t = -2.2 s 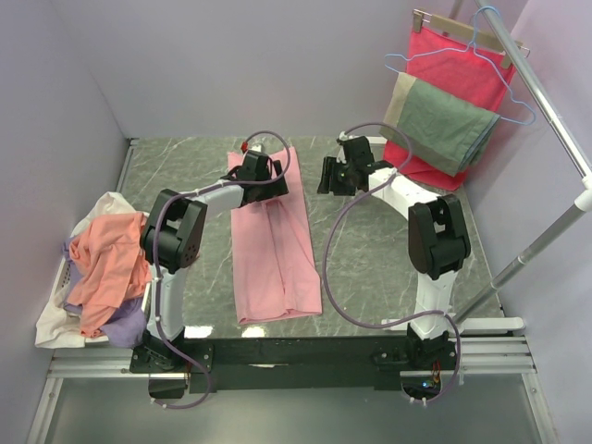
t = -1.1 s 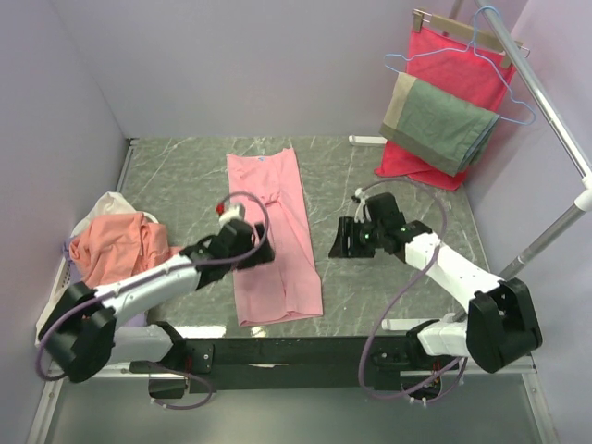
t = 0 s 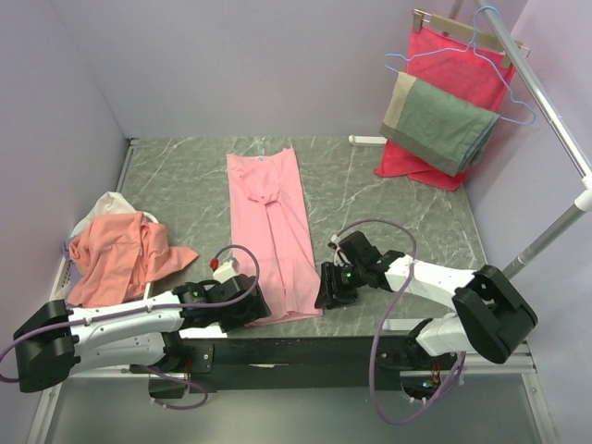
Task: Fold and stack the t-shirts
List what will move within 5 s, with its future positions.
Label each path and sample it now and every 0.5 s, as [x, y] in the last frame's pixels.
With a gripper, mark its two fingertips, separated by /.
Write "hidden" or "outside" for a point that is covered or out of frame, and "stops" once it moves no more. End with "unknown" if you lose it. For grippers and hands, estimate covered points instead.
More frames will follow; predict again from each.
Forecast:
pink t-shirt: [272, 238] [272, 238] [272, 238] [272, 238] [271, 234] [269, 226] [267, 217] [267, 212] stops
robot's left gripper: [243, 323]/[269, 313] [250, 326]/[264, 320] [235, 327]/[261, 314] [236, 321]/[251, 313] [240, 316]/[240, 316] [239, 290]/[240, 289] [233, 249]/[238, 247] [235, 232]/[241, 230] [227, 213]/[243, 207] [241, 226]/[260, 220] [246, 229]/[262, 224]
robot's right gripper: [315, 306]/[325, 307] [314, 313]/[314, 313] [313, 305]/[313, 305] [313, 305]/[313, 305] [313, 305]/[313, 305] [295, 276]/[295, 276] [292, 245]/[292, 245] [291, 223]/[291, 223] [299, 207]/[312, 207] [278, 215]/[288, 215] [288, 239]/[297, 240]

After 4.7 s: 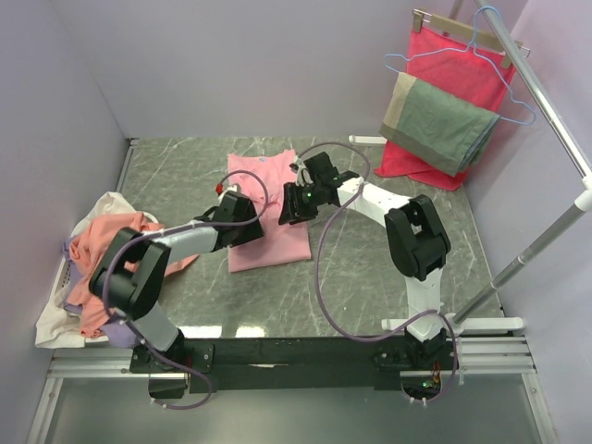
pink t-shirt: [267, 211] [271, 211] [277, 215] [278, 217] [278, 218] [278, 218] [278, 220] [281, 238] [282, 220] [281, 196] [281, 177]
robot's left gripper: [246, 238]/[263, 232] [237, 228]/[254, 223] [227, 222]/[249, 215] [219, 255]/[244, 245] [232, 272]/[251, 260] [254, 266]/[266, 259] [253, 269]/[253, 269] [246, 282]/[247, 282] [256, 228]/[258, 227] [255, 187]/[256, 187] [253, 148]/[271, 139]
robot's right gripper: [280, 223]/[289, 223] [292, 242]/[301, 242] [301, 245]/[314, 244] [323, 245]/[337, 246] [321, 257]/[333, 259] [311, 262]/[319, 264] [317, 267]/[317, 267] [319, 286]/[319, 286] [306, 235]/[306, 235] [301, 193]/[301, 193] [302, 150]/[317, 158]

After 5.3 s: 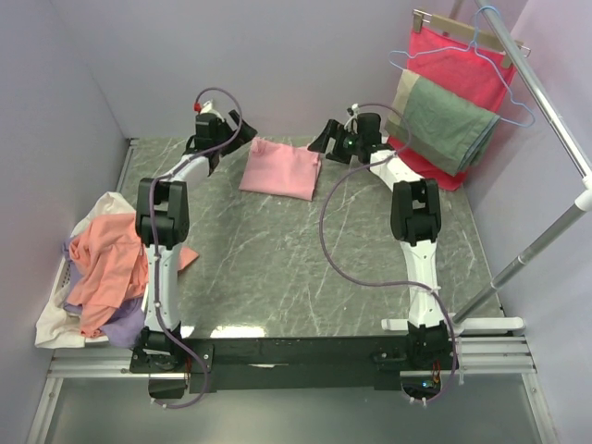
pink t-shirt: [281, 169] [281, 172] [280, 175] [286, 241] [288, 261] [288, 261] [288, 261] [287, 261] [285, 259] [281, 251] [279, 248]
robot's left gripper: [238, 144]/[257, 132] [264, 149]/[281, 141] [265, 175]/[284, 166] [264, 244]/[288, 237] [251, 228]/[279, 224] [254, 224]/[282, 224] [264, 222]/[275, 222] [261, 229]/[272, 229] [264, 231]/[264, 231] [252, 214]/[255, 213] [243, 208]/[266, 204]
robot's right gripper: [308, 148]/[324, 156] [276, 143]/[292, 146] [282, 174]/[301, 179] [289, 261]/[313, 258] [321, 250]/[347, 250] [320, 251]/[340, 253] [322, 248]/[332, 248] [321, 247]/[332, 248] [324, 238]/[327, 238] [312, 225]/[324, 225] [300, 226]/[312, 226]

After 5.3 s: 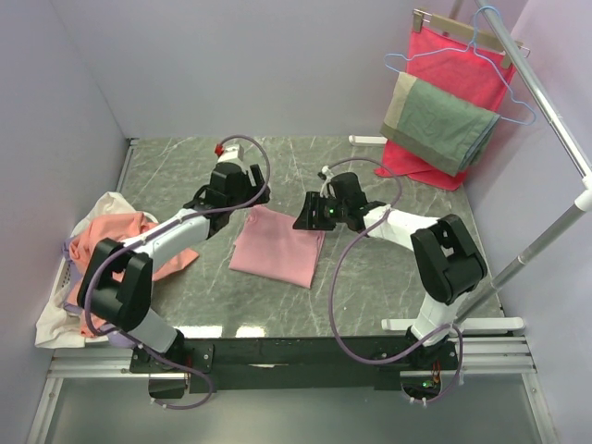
pink t-shirt: [278, 246] [277, 246] [280, 245] [286, 243] [289, 244] [294, 246] [290, 221] [223, 166] [170, 162] [163, 161] [158, 162]
robot's left gripper: [246, 194]/[269, 190] [252, 221]/[272, 219] [229, 212]/[253, 207] [231, 215]/[254, 209] [243, 224]/[265, 219] [264, 240]/[272, 239] [274, 208]/[274, 208] [199, 166]/[199, 166] [140, 163]/[140, 163] [125, 159]/[152, 152] [181, 147]/[212, 138]
robot's right gripper: [293, 227]/[305, 227] [297, 235]/[309, 237] [307, 235]/[327, 236] [321, 237]/[343, 242] [317, 243]/[338, 249] [317, 242]/[338, 248] [320, 240]/[341, 246] [315, 234]/[333, 238] [305, 226]/[320, 231] [300, 227]/[318, 231] [322, 220]/[347, 222]

